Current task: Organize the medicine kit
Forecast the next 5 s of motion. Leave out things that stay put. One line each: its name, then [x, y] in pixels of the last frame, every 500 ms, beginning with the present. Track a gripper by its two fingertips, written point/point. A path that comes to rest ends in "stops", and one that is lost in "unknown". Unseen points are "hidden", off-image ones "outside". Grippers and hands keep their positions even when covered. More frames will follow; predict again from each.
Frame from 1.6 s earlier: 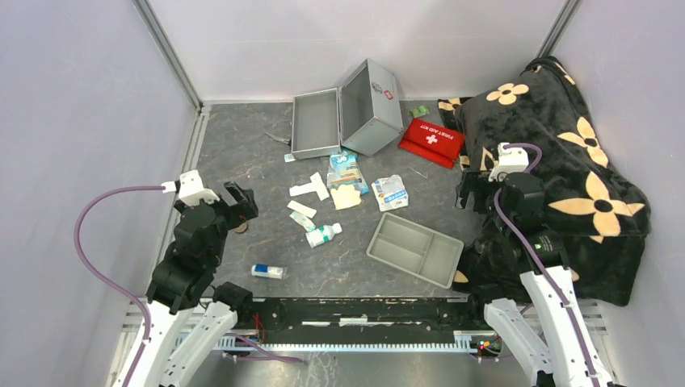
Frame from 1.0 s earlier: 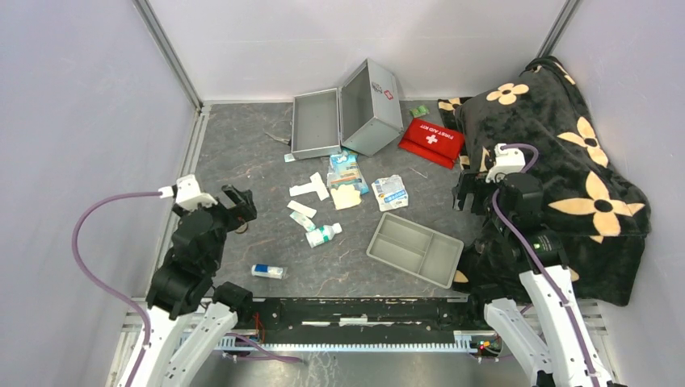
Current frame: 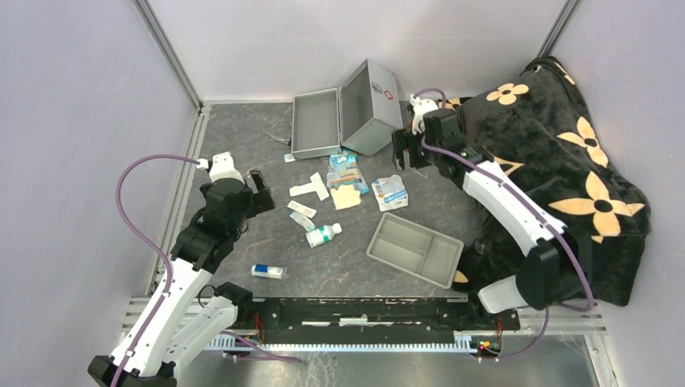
grey metal medicine case: [348, 113] [348, 113] [348, 113] [352, 110] [348, 110] [334, 114] [327, 117] stops
robot's right gripper: [394, 159]/[420, 152] [368, 110]/[394, 105] [371, 105]/[392, 100] [385, 103]/[394, 103] [390, 118]/[395, 118] [372, 131]/[381, 132] [376, 109]/[392, 109] [432, 127]/[453, 125] [426, 150]/[447, 140] [425, 149]/[442, 140] [432, 148]/[432, 148]

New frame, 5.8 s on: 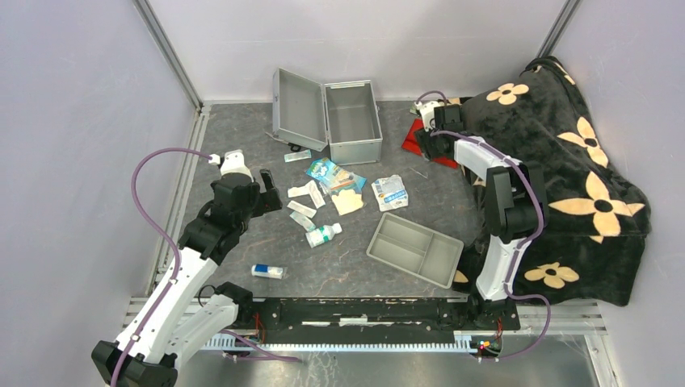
red first aid pouch: [433, 143] [434, 143] [436, 141] [439, 146] [434, 164] [403, 177] [348, 173] [354, 170] [353, 174] [344, 177] [339, 174]
robot's left gripper: [245, 198]/[276, 191] [246, 198]/[277, 191] [247, 198]/[277, 191] [247, 198]/[277, 191] [250, 191]/[279, 185] [275, 189]/[302, 191] [286, 182]/[312, 190] [304, 185]/[330, 196] [316, 182]/[342, 196] stops
robot's right gripper: [428, 154]/[446, 146] [422, 157]/[438, 145] [425, 149]/[428, 147] [429, 156]/[429, 156] [429, 159]/[429, 159] [402, 163]/[402, 163] [342, 158]/[342, 158] [341, 157]/[341, 157] [366, 153]/[366, 153] [340, 162]/[340, 162] [335, 162]/[335, 162]

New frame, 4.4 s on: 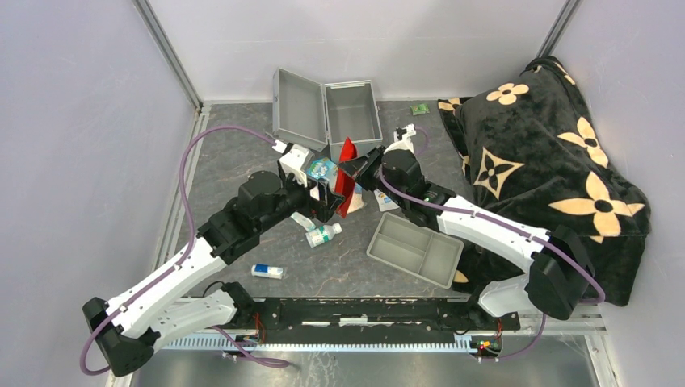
red first aid pouch: [346, 177] [339, 174] [338, 172] [337, 170] [337, 170] [335, 172] [333, 174] [335, 176] [335, 174] [336, 173] [330, 173]
robot's left gripper: [317, 182]/[343, 196] [319, 184]/[341, 194] [319, 185]/[339, 194] [324, 188]/[334, 192] [329, 191]/[329, 191] [325, 192]/[325, 192] [322, 195]/[322, 195] stops
robot's right gripper: [342, 163]/[342, 163] [336, 162]/[336, 162] [333, 161]/[333, 161] [332, 158]/[332, 158] [333, 159]/[333, 159] [336, 154]/[347, 159] [351, 166]/[369, 166] [336, 174]/[351, 174] [342, 174]/[342, 174] stops

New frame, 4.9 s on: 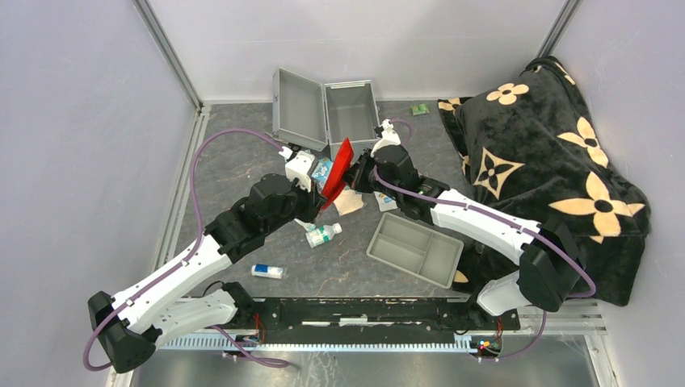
red first aid pouch: [336, 174] [315, 171] [291, 168] [274, 171] [265, 174] [267, 175] [271, 176] [278, 177] stops
white bandage strip: hidden hidden [316, 193] [315, 193] [314, 193] [313, 194] [314, 197] [320, 205] [322, 208] stops
robot's left gripper: [323, 196]/[325, 198] [315, 194]/[315, 194] [282, 191]/[282, 191] [262, 197]/[262, 197] [262, 199]/[262, 199] [263, 199]/[263, 199] [268, 200]/[268, 200] [275, 201]/[275, 201] stops
robot's right gripper: [342, 175]/[342, 175] [345, 179]/[354, 179] [365, 190]/[376, 188] [322, 196]/[333, 191] [318, 201]/[330, 197] [316, 200]/[325, 197] [324, 203]/[324, 203] [330, 189]/[330, 189] [321, 196]/[330, 191] [323, 207]/[331, 201] [322, 211]/[327, 206]

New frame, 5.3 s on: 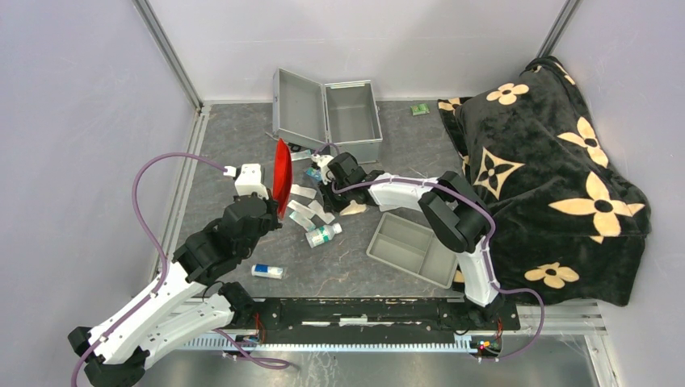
red first aid pouch: [283, 179] [283, 179] [283, 179] [302, 184] [319, 189] [327, 191] [332, 193] [336, 197] [335, 198] [334, 199] [286, 175]
white bandage strip: [321, 212] [324, 211] [332, 199] [339, 188] [348, 189] [339, 202] [331, 204] [330, 206] [333, 203] hidden hidden
robot's left gripper: [276, 201]/[276, 201] [276, 201]/[276, 201] [277, 201]/[277, 201] [294, 204]/[294, 204] [314, 205]/[314, 205] [317, 207]/[317, 207] [319, 211]/[319, 211] [322, 214]/[322, 214] [322, 215]/[322, 215] [320, 216]/[320, 216] [283, 197]/[283, 197]
robot's right gripper: [326, 210]/[326, 209] [329, 209]/[329, 209] [337, 196]/[337, 196] [344, 188]/[344, 188] [363, 183]/[363, 183] [347, 204]/[347, 204] [336, 199]/[336, 199] [335, 204]/[335, 204] [340, 199]/[340, 199] [344, 203]/[338, 194] [353, 193]/[360, 174]

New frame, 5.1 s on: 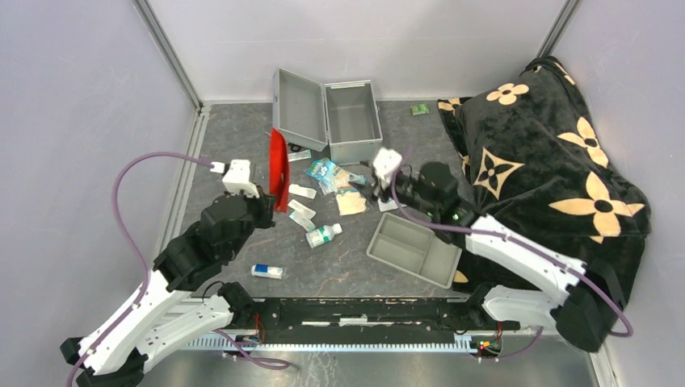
red first aid pouch: [278, 171] [247, 174] [237, 175] [237, 176] [237, 176] [239, 177] [252, 178] [308, 191] [320, 197] [323, 200] [325, 202]
white bandage strip: [302, 208] [302, 208] [302, 208] [302, 208] [303, 208] [306, 206] [320, 201] [349, 193] [330, 209] [325, 212] [321, 215]
robot's left gripper: [275, 195]/[275, 195] [244, 199]/[244, 199] [242, 201]/[242, 201] [242, 201]/[242, 201] [241, 202]/[241, 202] [242, 202]/[242, 202] [255, 202]/[255, 202] [297, 213]/[297, 213] [306, 217]/[306, 217] [308, 218]/[308, 218] [312, 222]/[312, 222]
robot's right gripper: [350, 181]/[360, 163] [330, 190]/[339, 181] [310, 192]/[317, 182] [303, 206]/[311, 194] [305, 215]/[312, 204] [309, 209]/[310, 207] [324, 200]/[324, 200] [357, 196]/[357, 196] [338, 202]/[338, 202] [330, 212]/[330, 212] [329, 205]/[329, 205]

